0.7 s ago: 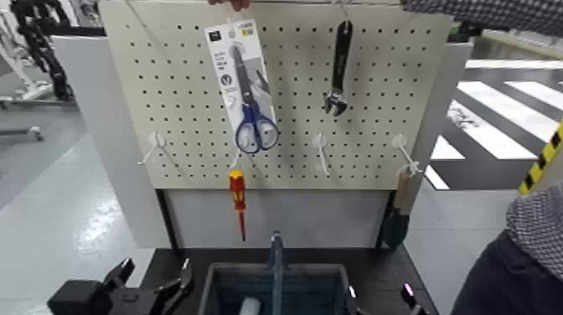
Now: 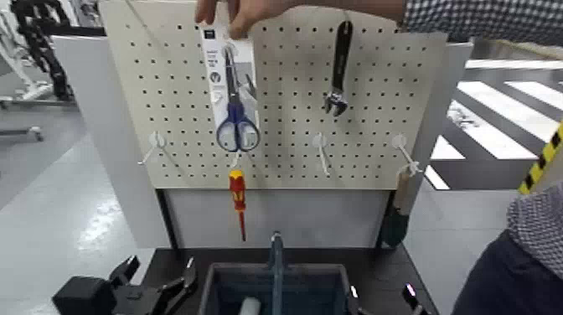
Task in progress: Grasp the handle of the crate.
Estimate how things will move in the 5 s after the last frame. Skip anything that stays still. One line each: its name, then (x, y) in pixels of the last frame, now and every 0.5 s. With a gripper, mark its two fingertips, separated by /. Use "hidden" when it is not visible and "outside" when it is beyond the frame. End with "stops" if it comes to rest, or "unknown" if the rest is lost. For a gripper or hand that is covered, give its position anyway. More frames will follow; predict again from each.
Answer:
left gripper: (135, 259)/(192, 260) (165, 260)/(211, 259) (195, 261)/(229, 257) (223, 259)/(248, 256) (242, 258)/(264, 254) (253, 257)/(275, 255) (263, 256)/(285, 253) (272, 260)/(291, 258) (277, 264)/(295, 264) (282, 267)/(300, 267) (290, 269)/(306, 270)

